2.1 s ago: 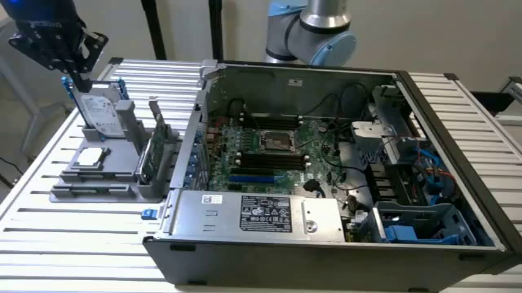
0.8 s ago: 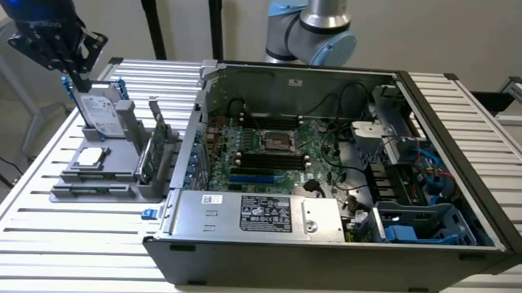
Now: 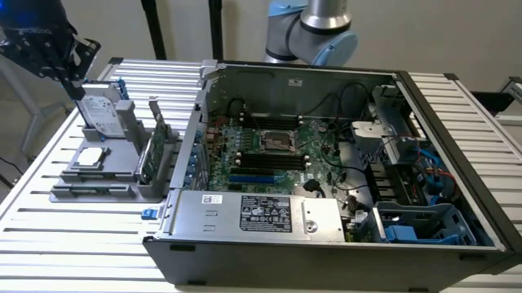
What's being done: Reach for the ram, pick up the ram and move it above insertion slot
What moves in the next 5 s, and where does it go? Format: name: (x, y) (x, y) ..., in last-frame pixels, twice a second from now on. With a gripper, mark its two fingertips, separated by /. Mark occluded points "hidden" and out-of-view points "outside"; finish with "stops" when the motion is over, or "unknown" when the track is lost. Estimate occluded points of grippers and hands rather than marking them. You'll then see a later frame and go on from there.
gripper: (83, 95)/(82, 95) (77, 101)/(77, 101) (72, 108)/(71, 108) (68, 113)/(68, 113) (65, 118)/(65, 118) (65, 122)/(64, 122) (66, 126)/(65, 126) stops

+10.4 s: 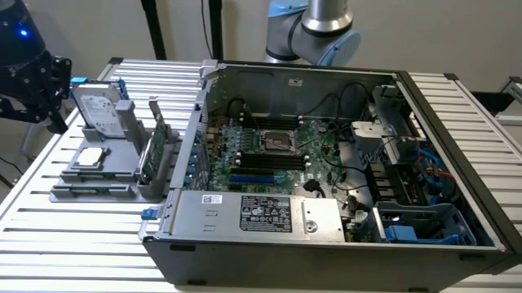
gripper: (62, 131)/(61, 131) (62, 131)/(61, 132) (62, 132)/(62, 132) (63, 133)/(62, 133) (64, 134)/(64, 134) (64, 134)/(64, 135) (66, 131)/(62, 138) (70, 128)/(61, 144) (73, 132)/(64, 148) (75, 136)/(67, 152) (77, 140)/(70, 156)

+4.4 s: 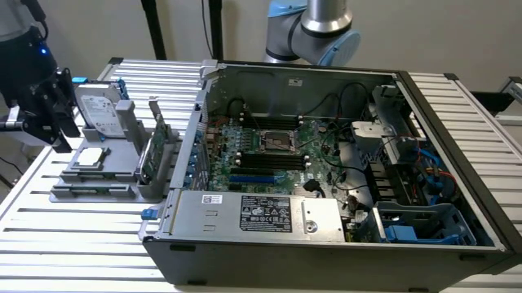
gripper: (74, 136)/(67, 151) (76, 140)/(69, 155) (78, 143)/(71, 159) (79, 147)/(72, 163) (79, 151)/(72, 166) (79, 155)/(73, 170) (82, 158)/(76, 173) (84, 161)/(78, 177) (86, 165)/(80, 180) (88, 168)/(82, 183) (90, 171)/(84, 186)

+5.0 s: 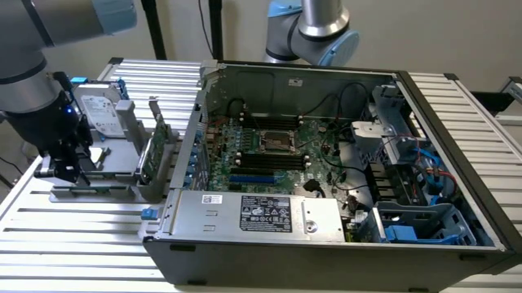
gripper: (90, 171)/(84, 186) (92, 174)/(87, 189) (94, 177)/(88, 192) (95, 179)/(90, 194) (97, 182)/(92, 197) (98, 182)/(93, 197) (98, 182)/(93, 197) (98, 183)/(93, 197) (97, 185)/(94, 195) (96, 189)/(96, 191) (96, 189)/(96, 191)

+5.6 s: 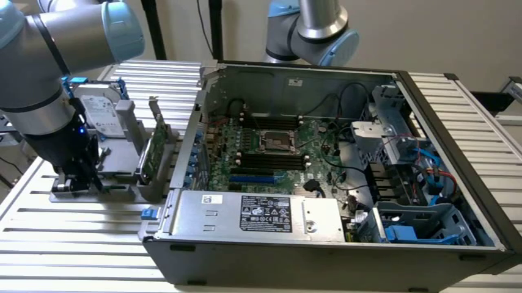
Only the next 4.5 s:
green RAM stick: (92, 190) (91, 189) (91, 188) (87, 184) (84, 179) (79, 172) (79, 164) (86, 155) (93, 146) (100, 137)
gripper: (96, 189)/(96, 191) (96, 189)/(96, 191) (95, 188)/(95, 190) (93, 185)/(93, 187) (90, 180)/(90, 182) (85, 173)/(85, 174) (82, 165)/(81, 167) (86, 157)/(86, 158) (96, 148)/(95, 150) (106, 139)/(105, 140)

